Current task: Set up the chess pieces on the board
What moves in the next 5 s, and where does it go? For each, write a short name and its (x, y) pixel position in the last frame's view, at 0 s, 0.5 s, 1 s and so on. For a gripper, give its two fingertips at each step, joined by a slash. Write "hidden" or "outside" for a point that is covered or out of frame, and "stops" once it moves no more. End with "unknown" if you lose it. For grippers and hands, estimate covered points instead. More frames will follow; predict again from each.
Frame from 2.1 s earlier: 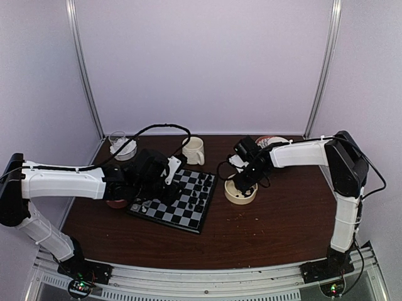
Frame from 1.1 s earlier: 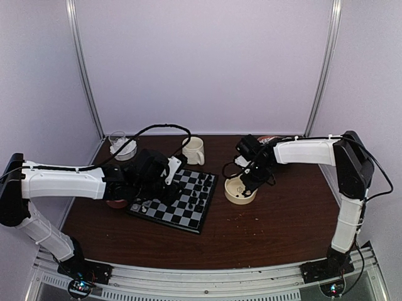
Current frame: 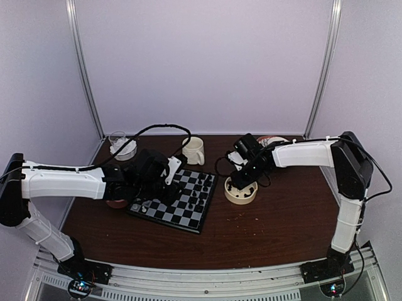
black chess piece: (230, 186) (229, 187) (232, 181) (227, 179) (215, 181) (205, 182) hidden hidden hidden hidden (201, 192)
robot's left gripper: (176, 186)/(184, 191) (176, 185)/(184, 191) (176, 185)/(184, 191) (175, 184)/(183, 190) (181, 185)/(192, 193) (188, 191)/(197, 194) (197, 195)/(202, 195) (201, 196)/(204, 197) (201, 197)/(203, 197) (202, 198)/(204, 198) (197, 191)/(198, 191)
robot's right gripper: (233, 185)/(241, 181) (226, 188)/(234, 185) (233, 185)/(236, 184) (237, 176)/(239, 175) (217, 184)/(219, 182) (204, 194)/(205, 192) (202, 199)/(203, 197) (201, 201)/(202, 199) (202, 200)/(203, 198) (199, 205)/(204, 190) (203, 198)/(210, 181)

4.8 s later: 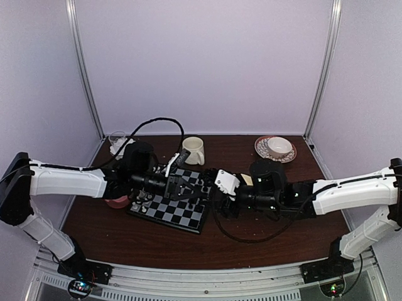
black chess piece: (202, 194) (199, 189) (198, 187) (197, 186) (197, 176) (197, 164) hidden hidden hidden hidden hidden
robot's left gripper: (199, 193)/(200, 194) (195, 189)/(196, 190) (192, 184)/(192, 186) (193, 183)/(193, 184) (186, 180)/(190, 184) (154, 169)/(168, 172) (150, 171)/(165, 175) stops
robot's right gripper: (202, 202)/(209, 183) (207, 184)/(211, 175) (201, 191)/(202, 184) (200, 190)/(200, 187) (201, 188)/(201, 187) (211, 164)/(212, 163) (215, 173)/(217, 172) (211, 179)/(212, 177) (210, 186)/(211, 184) (209, 189)/(210, 188) (208, 191)/(209, 189)

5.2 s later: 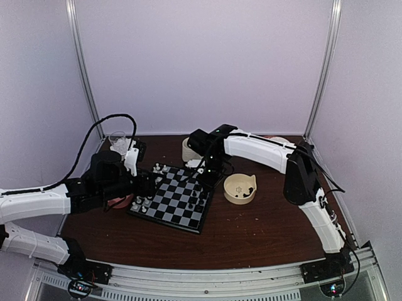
robot's left gripper: (150, 173)/(165, 177) (150, 173)/(165, 177) (150, 173)/(165, 177) (150, 172)/(165, 177) (149, 174)/(165, 178) (140, 173)/(161, 177) (135, 173)/(156, 175) (139, 174)/(159, 177) (141, 173)/(162, 177) (144, 173)/(165, 178) (145, 175)/(165, 180)
robot's right gripper: (207, 192)/(209, 189) (206, 193)/(209, 189) (204, 192)/(206, 190) (202, 192)/(206, 188) (205, 174)/(209, 170) (235, 170)/(246, 162) (247, 164)/(257, 160) (241, 168)/(251, 164) (250, 188)/(266, 183) (249, 186)/(261, 183) (255, 185)/(259, 184)

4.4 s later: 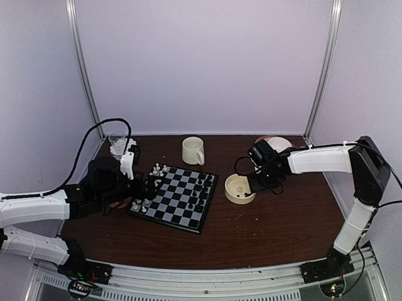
black chess piece: hidden hidden (254, 197) (252, 197) (242, 196) (233, 195) (231, 194) (231, 194) (231, 194) (231, 193) (231, 190)
black chess piece: (247, 195) (249, 196) (251, 198) (250, 199) (243, 198) (235, 198) stops
robot's left gripper: (144, 174)/(164, 179) (145, 174)/(165, 179) (145, 175)/(165, 180) (145, 175)/(165, 180) (145, 175)/(165, 180) (145, 175)/(166, 180) (146, 176)/(167, 182) (149, 176)/(168, 182) (152, 176)/(171, 183) stops
robot's right gripper: (251, 187)/(264, 184) (254, 185)/(259, 184) (256, 185)/(256, 184) (261, 181)/(262, 180) (264, 181)/(264, 180) (257, 189)/(257, 188) (253, 189)/(261, 185) (239, 186)/(244, 183) (232, 195)/(236, 192) (229, 195)/(231, 193) (231, 189)/(232, 188)

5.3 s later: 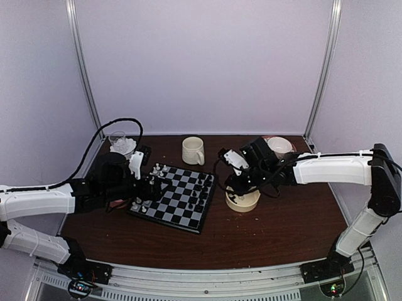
black chess piece: (228, 184) hidden hidden hidden hidden (187, 213) stops
robot's left gripper: (152, 177)/(171, 183) (148, 176)/(169, 181) (139, 170)/(161, 174) (140, 171)/(161, 174) (140, 171)/(162, 175) (140, 171)/(162, 175) (140, 171)/(162, 175) (141, 171)/(162, 175) stops
robot's right gripper: (226, 183)/(227, 183) (199, 204)/(200, 203) (184, 208)/(185, 207) (187, 214)/(188, 213) (187, 213)/(188, 212) (186, 214)/(189, 210) (195, 195)/(198, 190) (235, 184)/(240, 182) (231, 192)/(236, 190) (228, 193)/(233, 191) (229, 191)/(231, 189)

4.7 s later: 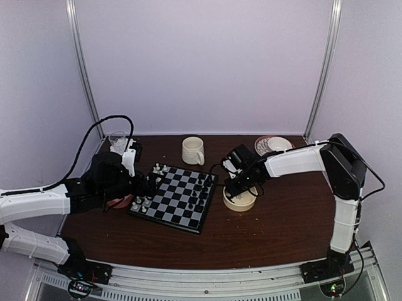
black chess piece: (229, 195) (229, 187) (226, 185) (208, 195) hidden hidden hidden hidden (194, 222) stops
robot's left gripper: (143, 173)/(164, 177) (143, 173)/(164, 178) (146, 175)/(167, 180) (150, 176)/(169, 182) (147, 173)/(167, 179) (147, 173)/(167, 178) (147, 173)/(167, 178) (146, 173)/(167, 178) (146, 173)/(167, 178) (147, 174)/(167, 179) (176, 183)/(187, 185)
robot's right gripper: (228, 191)/(231, 189) (233, 189)/(235, 188) (229, 182)/(231, 181) (206, 197)/(208, 195) (192, 219)/(194, 216) (191, 225)/(193, 220) (191, 228)/(194, 220) (194, 226)/(196, 222) (196, 225)/(197, 224) (199, 218)/(199, 217) (203, 208)/(204, 207)

